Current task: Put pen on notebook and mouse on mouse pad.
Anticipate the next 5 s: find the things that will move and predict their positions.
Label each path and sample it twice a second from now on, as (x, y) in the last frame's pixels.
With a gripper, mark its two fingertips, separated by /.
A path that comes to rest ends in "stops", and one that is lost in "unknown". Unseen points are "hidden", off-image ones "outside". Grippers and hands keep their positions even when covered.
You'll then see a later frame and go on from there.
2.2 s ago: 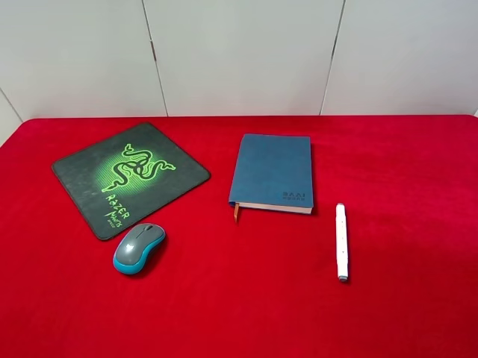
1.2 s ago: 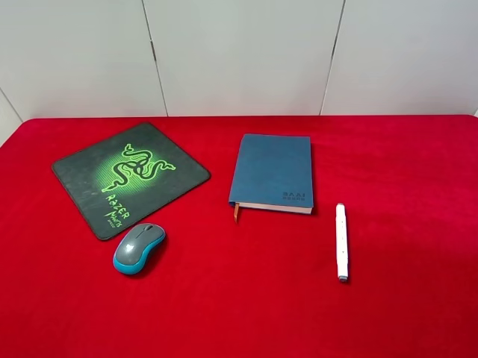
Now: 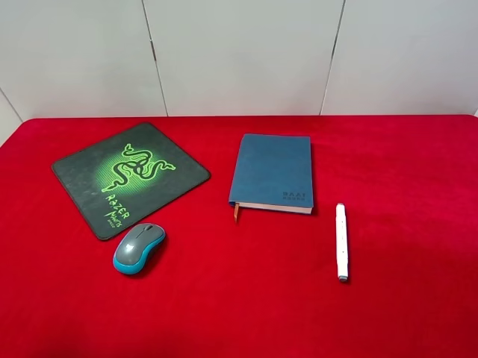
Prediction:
gray and teal computer mouse: (139, 248) (139, 248) (139, 248) (139, 248) (139, 248) (139, 249) (137, 247) (127, 239) (117, 231) (110, 211) (113, 194)
left gripper: outside (3, 213)/(59, 224) (60, 223)/(124, 238) (95, 238)/(154, 250) (110, 241)/(166, 252) (116, 243)/(165, 253) (121, 242)/(152, 249) (111, 235)/(142, 243) (101, 228)/(132, 236) (94, 209)/(126, 217) (100, 191)/(129, 197)

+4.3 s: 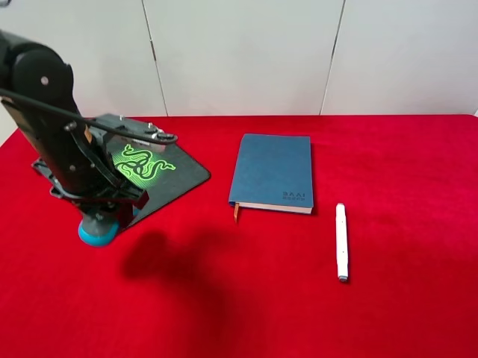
gray and teal computer mouse: (108, 219) (112, 201) (115, 184) (118, 170) (119, 172) (120, 175) stops
left gripper: (92, 217)/(125, 225) (98, 199)/(128, 206) (104, 180)/(131, 186) (107, 165)/(133, 170) (101, 160)/(136, 167) (95, 156)/(139, 164) (87, 139)/(138, 148) (71, 111)/(130, 116) (9, 75)/(83, 81) (0, 117)/(41, 121) outside

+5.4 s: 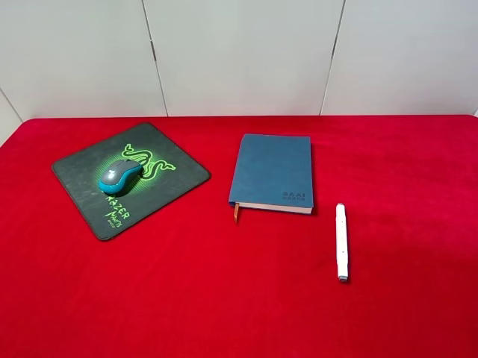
right gripper: outside outside outside outside outside outside outside (392, 180)/(462, 163) (340, 193)/(404, 182) (317, 219)/(374, 210) (310, 233)/(364, 225)

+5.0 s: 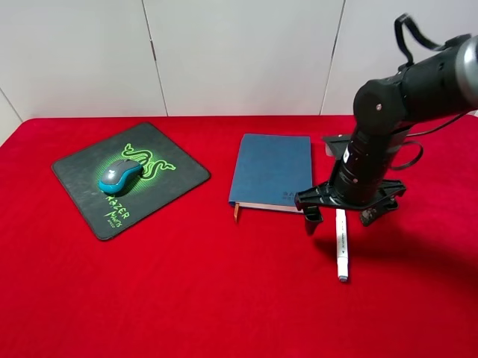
white marker pen: (341, 242) (341, 242) (341, 242) (338, 243) (337, 245) (339, 229) (330, 210) (301, 174) (277, 158) (268, 164) (273, 170)
right gripper: (310, 233)/(364, 225) (309, 242)/(360, 234) (315, 245)/(354, 238) (328, 245)/(342, 241) (329, 245)/(342, 241) (330, 230)/(344, 226) (321, 210)/(336, 207) (293, 174)/(307, 172) (269, 157)/(283, 156) (261, 164)/(273, 164) (266, 172)/(278, 169)

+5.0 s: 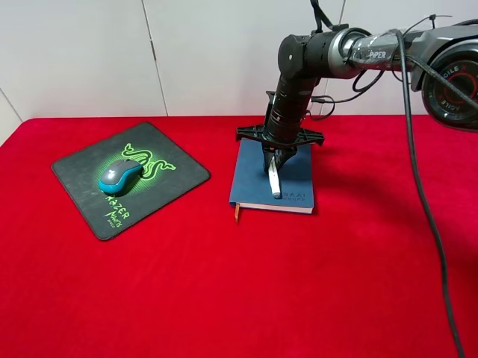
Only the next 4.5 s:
right gripper: (266, 172)/(278, 169) (244, 151)/(289, 152) (247, 145)/(297, 145) (252, 118)/(304, 117) (283, 113)/(346, 106) (373, 167)/(453, 156) outside outside outside outside

